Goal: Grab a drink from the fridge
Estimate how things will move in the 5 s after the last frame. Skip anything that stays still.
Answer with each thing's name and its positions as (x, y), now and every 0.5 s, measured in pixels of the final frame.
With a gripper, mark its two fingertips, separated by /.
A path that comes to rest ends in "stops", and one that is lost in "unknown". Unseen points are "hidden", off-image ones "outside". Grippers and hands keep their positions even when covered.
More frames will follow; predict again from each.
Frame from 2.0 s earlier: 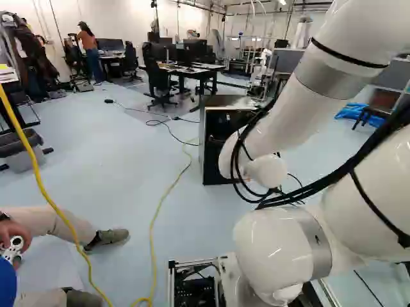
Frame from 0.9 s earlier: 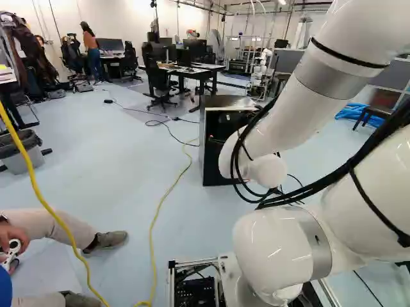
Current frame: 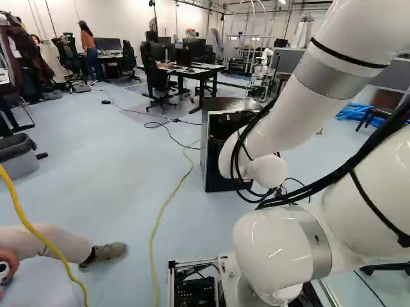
black mini fridge door: (234, 153) (233, 155) (233, 157) (235, 159) (237, 161) (240, 162) stops

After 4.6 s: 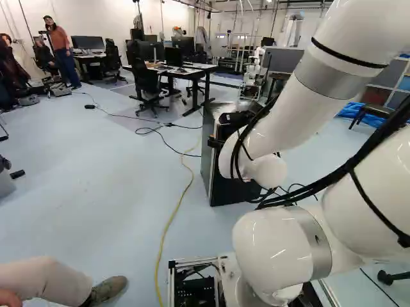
robot's right gripper: (212, 136)/(240, 135) (212, 135)/(240, 135) (211, 134)/(239, 134) (209, 132)/(236, 133) (205, 129)/(231, 130) (200, 126)/(227, 129) (198, 127)/(223, 130) (198, 131)/(224, 135) (201, 135)/(225, 139) (203, 137)/(226, 142) (206, 137)/(228, 143)

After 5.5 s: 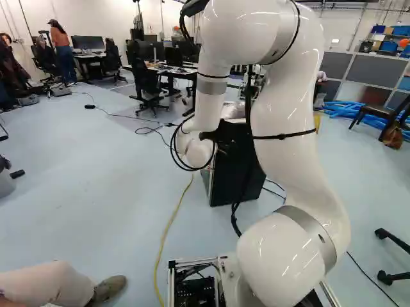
black mini fridge door: (242, 164) (242, 164) (242, 164) (242, 164) (242, 164) (242, 164) (243, 166) (246, 170) stops
robot's right gripper: (210, 133)/(232, 141) (211, 131)/(232, 139) (212, 130)/(233, 139) (214, 129)/(234, 138) (216, 128)/(236, 138) (219, 128)/(238, 138) (220, 129)/(240, 140) (220, 133)/(240, 144) stops

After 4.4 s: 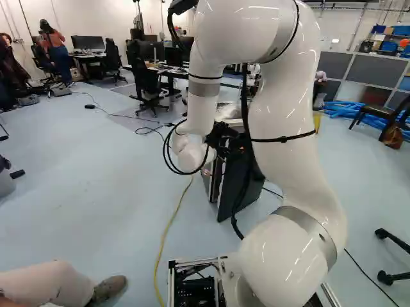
black mini fridge door: (247, 172) (247, 172) (247, 171) (247, 171) (247, 172) (249, 174) (253, 178) (258, 181) (266, 183) (275, 186) (283, 186)
robot's right gripper: (219, 137)/(241, 148) (219, 135)/(240, 147) (222, 135)/(243, 147) (227, 136)/(247, 149) (232, 138)/(251, 152) (237, 140)/(257, 156) (245, 144)/(265, 161) (255, 150)/(275, 168) (268, 156)/(288, 177) (283, 161)/(302, 185) (296, 162)/(311, 187)

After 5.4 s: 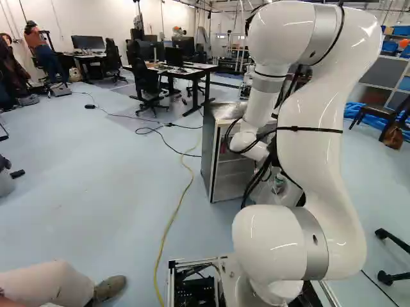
black mini fridge door: (290, 186) (294, 186) (295, 185) (295, 185) (295, 185) (296, 185) (299, 185) (301, 184) stops
robot's right gripper: (305, 161)/(317, 186) (310, 160)/(320, 185) (310, 161)/(321, 186) (309, 159)/(321, 184) (308, 154)/(322, 178) (311, 151)/(324, 175) (316, 150)/(328, 174) (322, 149)/(332, 173) (326, 148)/(334, 172) (325, 151)/(336, 175) (314, 148)/(334, 171)

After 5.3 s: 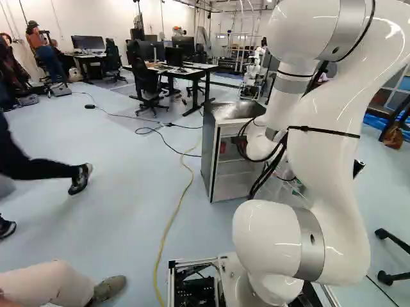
robot's right gripper: (304, 146)/(327, 167) (285, 145)/(312, 162) (268, 143)/(295, 155) (252, 143)/(278, 151) (243, 146)/(267, 151) (238, 154)/(261, 157) (232, 160)/(253, 161) (227, 164)/(248, 163) (224, 164)/(244, 163) stops

